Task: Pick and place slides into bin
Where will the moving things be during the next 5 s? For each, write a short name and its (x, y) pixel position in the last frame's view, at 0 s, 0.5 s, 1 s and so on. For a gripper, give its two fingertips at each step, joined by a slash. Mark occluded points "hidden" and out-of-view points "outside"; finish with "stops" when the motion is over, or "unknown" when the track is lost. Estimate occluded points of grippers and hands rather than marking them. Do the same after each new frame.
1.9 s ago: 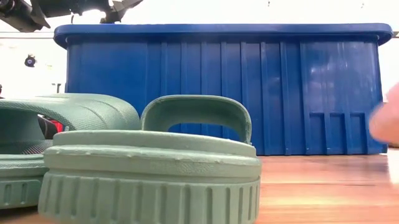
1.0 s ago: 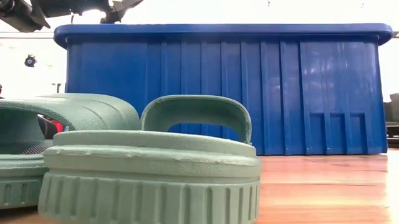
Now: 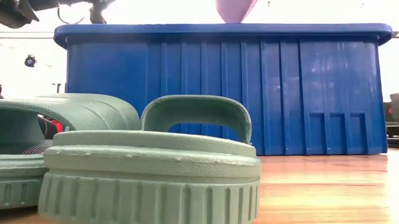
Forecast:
right gripper: outside outside outside (215, 68)/(217, 72) (203, 82)/(205, 86) (197, 94)/(200, 98) (198, 108)/(201, 111) (199, 122)/(202, 124) (199, 129)/(202, 130) (198, 129)/(203, 131) (195, 126)/(201, 129)

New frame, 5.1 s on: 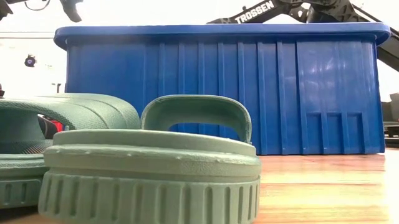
right gripper: (195, 126)/(201, 129) (192, 105)/(198, 110) (195, 50)/(200, 57) (199, 0)/(201, 5) outside outside outside outside outside outside (173, 43)/(182, 51)

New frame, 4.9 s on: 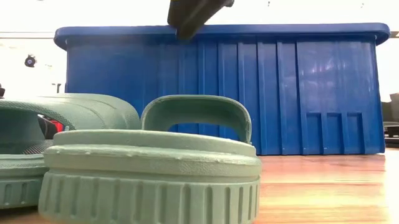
green slide sandal: (156, 166) (156, 166) (167, 164) (189, 142) (200, 97) (187, 55) (152, 21) (145, 7) (150, 13) (154, 19) hidden
right gripper: (173, 25)/(183, 39) (179, 87)/(186, 85) (193, 111)/(198, 109) (199, 125)/(203, 123) outside outside outside outside outside outside outside

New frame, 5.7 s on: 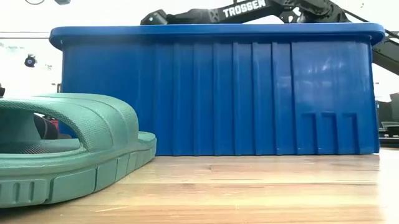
right gripper: (148, 106)/(152, 108) (157, 115)/(161, 118) (165, 125)/(169, 127) (168, 128)/(174, 131) (168, 127)/(176, 131) (165, 118)/(173, 123) (161, 109)/(170, 115) outside outside outside outside

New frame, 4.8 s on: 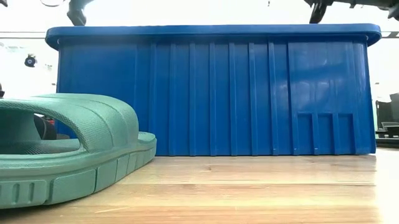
left gripper: outside outside outside outside outside outside (66, 42)/(72, 40) (96, 37)/(102, 35) (83, 35)/(89, 34) (57, 35)/(64, 34) (18, 33)/(49, 46)
right gripper: outside outside outside outside (281, 13)/(281, 18) (281, 15)/(281, 21) (281, 16)/(281, 21) (281, 21)/(281, 25) (283, 24)/(283, 28) (285, 26)/(285, 29) (288, 28)/(288, 32)

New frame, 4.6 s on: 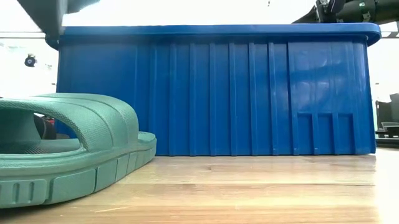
green slide sandal: (69, 148) (69, 148) (69, 148) (69, 148) (68, 148) (68, 149) (67, 149) (70, 112) (75, 59) hidden hidden
left gripper: (52, 35)/(59, 34) (10, 33)/(47, 49) (65, 34)/(87, 51) (84, 38)/(109, 61) (74, 55)/(103, 81) (56, 75)/(91, 102) (45, 89)/(81, 114) (60, 71)/(81, 83) (78, 22)/(92, 34) outside outside
right gripper: (286, 26)/(286, 30) (289, 29)/(289, 32) (290, 29)/(290, 33) (290, 30)/(290, 34) (292, 31)/(292, 35) (294, 32)/(294, 36) (295, 33)/(295, 37) (295, 33)/(295, 37) (295, 33)/(295, 36) (294, 32)/(294, 35) outside

